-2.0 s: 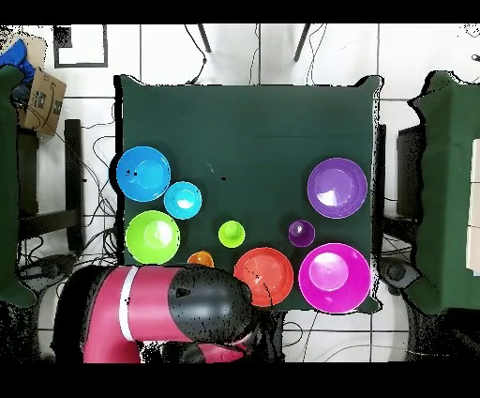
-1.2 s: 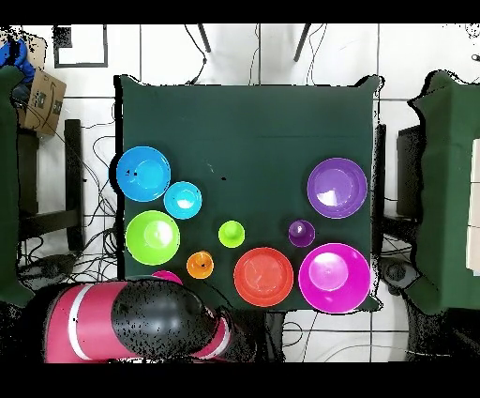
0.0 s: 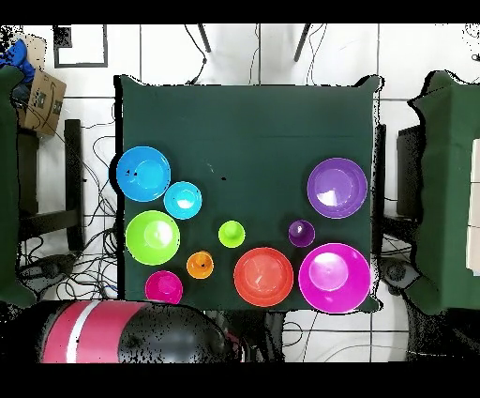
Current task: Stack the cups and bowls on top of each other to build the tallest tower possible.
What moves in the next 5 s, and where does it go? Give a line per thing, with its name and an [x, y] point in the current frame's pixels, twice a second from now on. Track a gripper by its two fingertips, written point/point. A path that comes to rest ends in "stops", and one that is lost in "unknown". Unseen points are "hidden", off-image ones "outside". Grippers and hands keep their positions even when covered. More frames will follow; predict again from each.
gripper: [196, 325]/[209, 321] [193, 332]/[206, 328] [192, 336]/[205, 332] [192, 336]/[206, 333] [190, 335]/[203, 331] [188, 335]/[201, 331] stops

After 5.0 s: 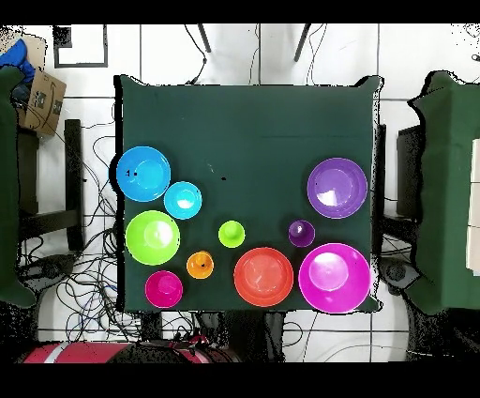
gripper: [186, 333]/[200, 329] [186, 331]/[200, 327] [186, 325]/[200, 322] [187, 322]/[201, 319] [186, 322]/[201, 319] [188, 315]/[202, 313] [190, 309]/[204, 309] [191, 307]/[205, 308] [192, 306]/[206, 308] [193, 304]/[207, 307] [192, 301]/[206, 304]

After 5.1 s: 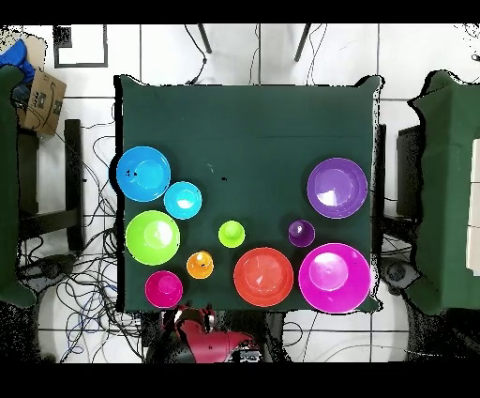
gripper: [192, 301]/[206, 303] [190, 299]/[204, 301] [190, 298]/[204, 300] [189, 296]/[203, 298] [188, 294]/[202, 296] [188, 296]/[202, 298] [189, 296]/[203, 298] [190, 293]/[204, 296] stops

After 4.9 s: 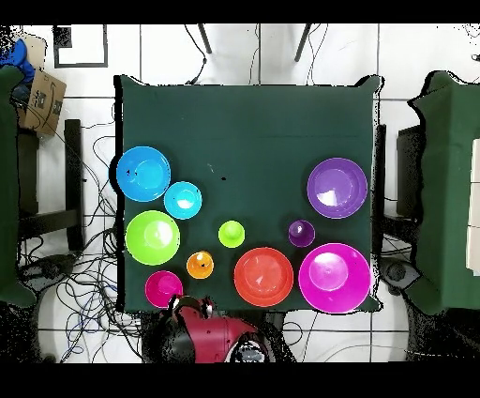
gripper: [190, 291]/[204, 294] [193, 284]/[207, 288] [203, 277]/[216, 283] [204, 271]/[215, 280] [196, 270]/[205, 281] [204, 287]/[209, 301] [201, 301]/[207, 314] [196, 303]/[203, 316] [193, 300]/[199, 313] [190, 284]/[197, 297] [187, 279]/[194, 292]

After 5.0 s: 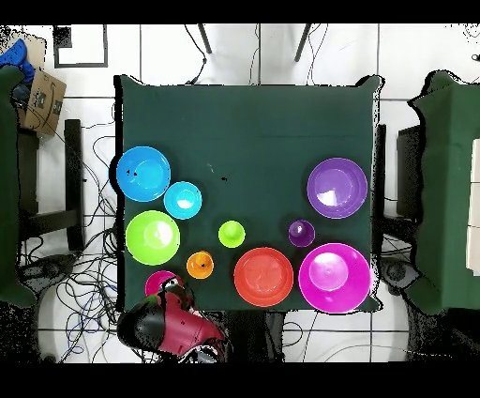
gripper: [187, 279]/[194, 292] [189, 276]/[195, 288] [187, 273]/[193, 286] [182, 265]/[187, 278] [181, 255]/[187, 268] [183, 248]/[189, 261] [186, 244]/[191, 257] [189, 237]/[194, 250] [186, 232]/[192, 245] stops

